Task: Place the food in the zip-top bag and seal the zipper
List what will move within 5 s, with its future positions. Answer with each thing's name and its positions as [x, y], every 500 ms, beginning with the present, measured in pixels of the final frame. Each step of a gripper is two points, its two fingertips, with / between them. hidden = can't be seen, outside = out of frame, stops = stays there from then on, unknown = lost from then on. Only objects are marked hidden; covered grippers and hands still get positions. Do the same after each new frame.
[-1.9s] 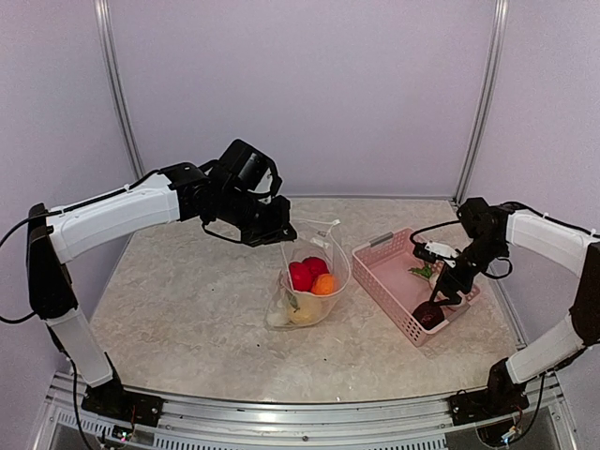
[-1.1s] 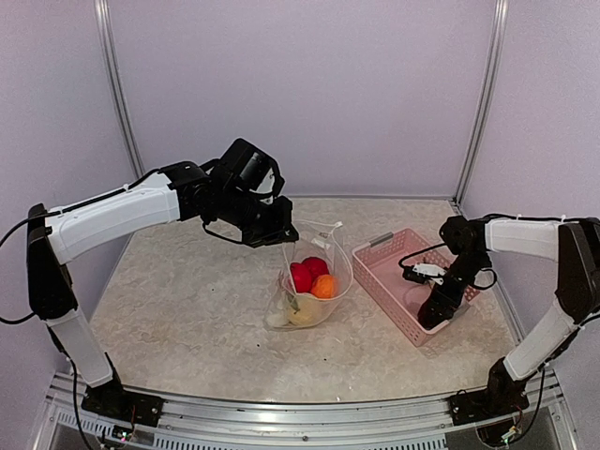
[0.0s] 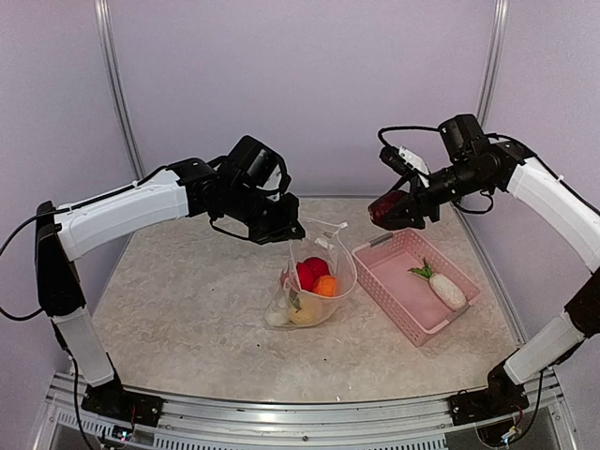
dark red beet: [388, 210] [333, 227] [319, 280] stops
white radish with green leaves: [443, 287] [443, 287] [443, 287] [443, 287] [443, 287] [443, 287] [443, 287] [441, 288] [416, 235] [371, 196] [334, 207]
robot's right gripper: [382, 220]/[387, 199] [330, 241]/[330, 215] [322, 250]/[326, 213] [387, 229]/[400, 205] [429, 275]/[444, 254] [439, 287]/[454, 268] [435, 292]/[449, 274] [434, 297]/[445, 283] [416, 245]/[425, 234] [369, 196]/[368, 189] [332, 209]/[329, 207]

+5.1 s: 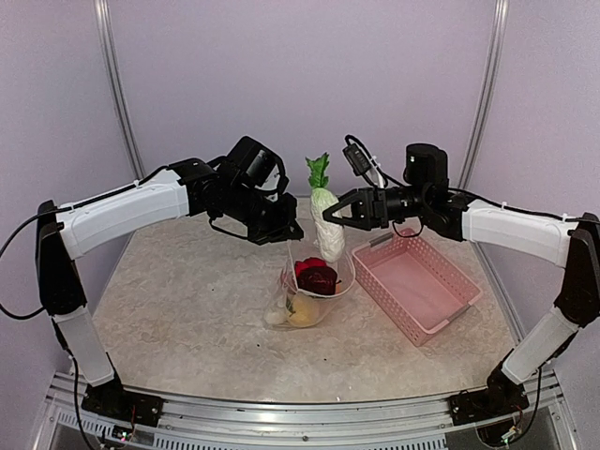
clear zip-top bag: [312, 278] [312, 278] [312, 278] [309, 290] [306, 304] [303, 295] [299, 292] [298, 292] [297, 290] [297, 283] [301, 273]
white radish with green leaves: [325, 214] [312, 276] [317, 282] [310, 284] [302, 287] [297, 283] [297, 279] [295, 276] [293, 272] stops
orange fruit: [328, 289] hidden [328, 289] [329, 299] [330, 312] [325, 310] [320, 311] [318, 310] [315, 309] [312, 309] [308, 310]
round yellow fruit: [305, 310] [305, 310] [303, 312] [302, 318] [300, 325] [292, 320] [284, 313] [281, 309] [278, 305] [276, 302] [271, 297]
bright red fruit: [314, 270] [314, 270] [314, 270] hidden hidden hidden hidden hidden hidden hidden [322, 294]
long white vegetable: [283, 314] [283, 314] [283, 314] [286, 326] [290, 341] [287, 337] [281, 329] [279, 327] [278, 326] [277, 321] [274, 313]
robot's left gripper: [302, 236]/[302, 235] [301, 235]/[301, 235] [301, 235]/[301, 235] [301, 235]/[301, 235] [266, 229]/[299, 227] [265, 261]/[287, 267] [252, 263]/[281, 267] [248, 240]/[271, 247] [282, 244]/[293, 251] [276, 237]/[278, 238] [277, 239]/[278, 240]
robot's right gripper: [324, 216]/[321, 214] [317, 230]/[320, 221] [338, 254]/[333, 230] [341, 309]/[335, 291] [315, 267]/[315, 266] [306, 263]/[306, 262] [305, 264]/[304, 263] [297, 259]/[297, 258] [296, 245]/[296, 244] [320, 238]/[325, 219] [365, 257]/[368, 239]

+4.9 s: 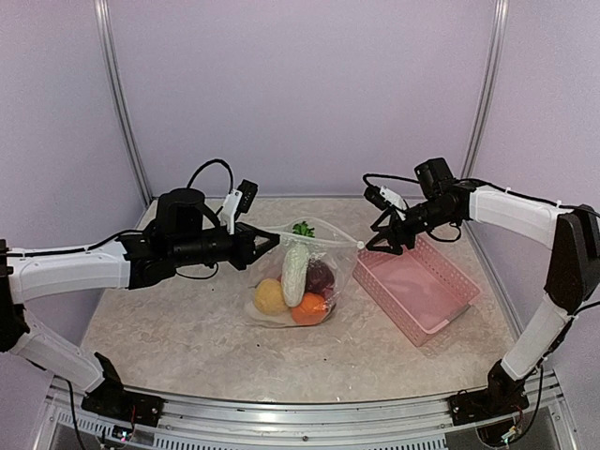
clear zip-top bag: [301, 273] [298, 275] [290, 272] [280, 273] [279, 274] [284, 267] [303, 268] [311, 261] [319, 265] [321, 267] [320, 272]
dark red beet: [317, 277] [314, 277] [303, 276] [295, 279] [294, 279] [305, 268] [326, 267] [339, 261] [342, 266] [344, 269] [343, 271]
white radish with green leaves: [295, 268] [294, 270] [283, 269] [275, 272] [274, 272] [280, 266] [300, 270] [305, 267] [307, 270] stops
orange fruit: [308, 309] [306, 310] [293, 309] [284, 311] [285, 311] [300, 303] [327, 303] [339, 294] [338, 298] [338, 302] [334, 304]
round yellow fruit: [271, 296] [268, 298] [255, 295] [246, 296] [247, 298] [257, 295] [287, 298] [298, 298] stops
bright red fruit: [322, 293] [320, 294] [308, 295] [299, 298] [299, 298] [312, 290] hidden [356, 278] [356, 285] [357, 288] [357, 294]
long white vegetable: [275, 313] [272, 314] [263, 310] [254, 311] [254, 313] [266, 312] [296, 313] [316, 308] [316, 310] stops
robot's left gripper: [277, 239]/[278, 240] [275, 241]/[276, 242] [265, 239]/[266, 240] [258, 240]/[260, 240] [254, 242]/[255, 243] [249, 240]/[250, 241] [238, 241]/[257, 251] [272, 186]/[297, 210] [307, 230]/[321, 253] [321, 235]/[335, 259] [337, 236]/[350, 262]
robot's right gripper: [367, 247]/[372, 229] [357, 250]/[358, 237] [360, 237]/[360, 235] [360, 259]/[360, 241] [335, 263]/[335, 251] [340, 235]/[340, 233] [343, 250]/[343, 248] [343, 226]/[343, 223] [347, 230]/[347, 227] [352, 235]/[352, 233] [353, 233]/[352, 230]

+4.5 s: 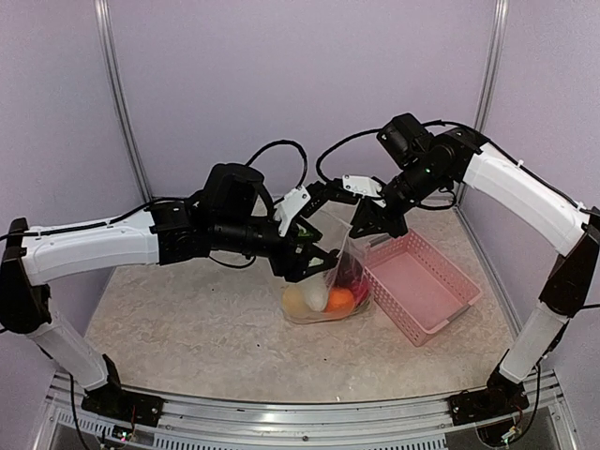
dark red beet: [344, 269] [343, 271] [342, 274] [335, 259] [336, 265] [335, 265] [334, 265] [333, 265] [340, 259] stops
white radish with green leaves: [310, 274] [306, 273] [302, 272] [299, 263] [300, 266] [300, 267] [300, 267] [298, 267] [304, 266] [308, 271] [311, 275]
orange fruit: [338, 302] [334, 304] [329, 306] [331, 290] [329, 296] [329, 297] [329, 297] [328, 298] [338, 292] [345, 295] [349, 296]
round yellow fruit: [297, 301] [295, 299] [293, 297] [292, 295] [290, 295] [290, 296] [290, 296] [289, 296] [298, 297] [304, 304] [309, 308]
bright red fruit: [357, 289] [357, 294] [356, 300] [349, 276] [350, 282] [351, 284] [350, 285] [350, 287] [358, 278] stops
long white vegetable: [317, 312] [315, 313] [313, 314] [312, 305] [311, 308] [311, 309] [311, 309] [311, 309] [318, 305] [325, 311] [329, 313]
robot's left gripper: [322, 238]/[336, 263] [336, 238]/[349, 262] [335, 252]/[335, 252] [332, 242]/[332, 242] [333, 244]/[333, 244] [333, 245]/[333, 245] [331, 246]/[332, 246] [315, 236]/[322, 243] [305, 189]/[330, 213] [340, 206]/[354, 222] [344, 210]/[352, 219]
robot's right gripper: [352, 235]/[352, 232] [352, 233]/[352, 231] [360, 247]/[359, 230] [358, 240]/[358, 223] [346, 225]/[346, 211] [339, 232]/[339, 220] [336, 223]/[336, 219] [341, 221]/[340, 220] [353, 214]/[352, 213] stops

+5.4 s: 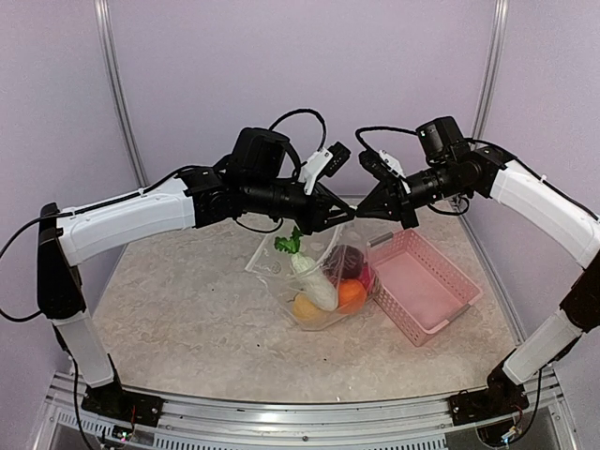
clear zip-top bag: [318, 271] [319, 273] [316, 282] [309, 277] stops
dark red beet: [344, 262] [345, 263] [339, 271] [333, 265] [332, 264] [332, 265] [333, 267] [333, 267] stops
white radish with green leaves: [311, 276] [312, 277] [315, 285] [302, 283] [298, 282] [302, 282] [308, 282] [307, 283] stops
orange fruit: [350, 296] [351, 296] [350, 303] [341, 298] [338, 296] [341, 297] [345, 299] [343, 301] [339, 301] stops
bright red fruit: [362, 278] [362, 278] [357, 285] [350, 280] [349, 278] [350, 279] [353, 281] [353, 282] [350, 283] stops
robot's left gripper: [349, 211]/[353, 216] [351, 212]/[352, 214] [330, 234]/[331, 235] [335, 218]/[336, 219] [336, 219]/[337, 220] [336, 220]/[337, 221] [329, 220]/[331, 222] [324, 227]/[325, 228] [330, 224]/[332, 225] stops
robot's right gripper: [356, 214]/[356, 213] [358, 213]/[358, 212] [373, 195]/[373, 193] [348, 228]/[344, 209] [336, 233]/[334, 224] [336, 225]/[336, 224] [350, 210]/[350, 209] [347, 218]/[344, 203] [340, 223]/[337, 215] [338, 226]/[337, 223] [344, 217]/[343, 217]

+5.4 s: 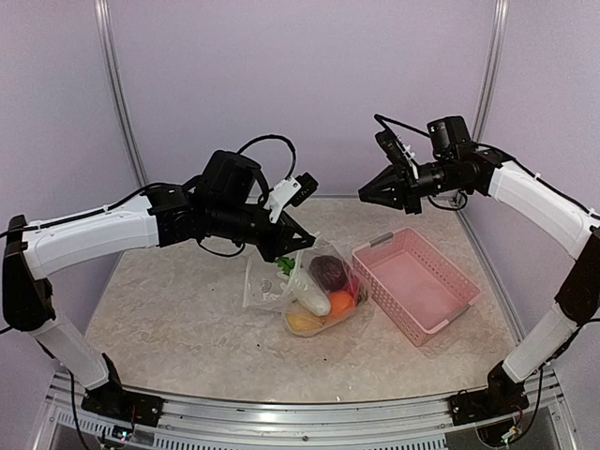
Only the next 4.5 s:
clear zip-top bag: [307, 285] [294, 283] [297, 282] [296, 283] [291, 285] [293, 286] [298, 286] stops
dark red beet: [328, 273] [321, 275] [325, 275] [323, 277] [318, 279] [320, 280] [326, 280] stops
white radish with green leaves: [306, 288] [293, 291] [297, 290] [296, 291] [290, 294] [292, 296] [297, 296] stops
orange fruit: [338, 306] [327, 307] [330, 307] [328, 308] [324, 309] [326, 310] [332, 312] stops
round yellow fruit: [304, 320] [290, 320] [294, 320] [292, 321] [287, 324] [288, 325] [292, 325] stops
bright red fruit: [348, 288] [337, 290] [339, 290] [337, 291] [332, 292] [335, 293] [341, 294] stops
robot's left gripper: [310, 240]/[312, 242] [326, 232]/[327, 234] [328, 234]/[329, 235] [327, 232]/[328, 234] [311, 239]/[312, 241] [321, 238]/[322, 239] stops
robot's right gripper: [361, 198]/[360, 195] [330, 229]/[327, 218] [332, 232]/[329, 224] [335, 226]/[335, 225] [356, 212]/[354, 202] [329, 239]/[326, 231] [332, 244]/[328, 233] [335, 235]/[332, 228] stops

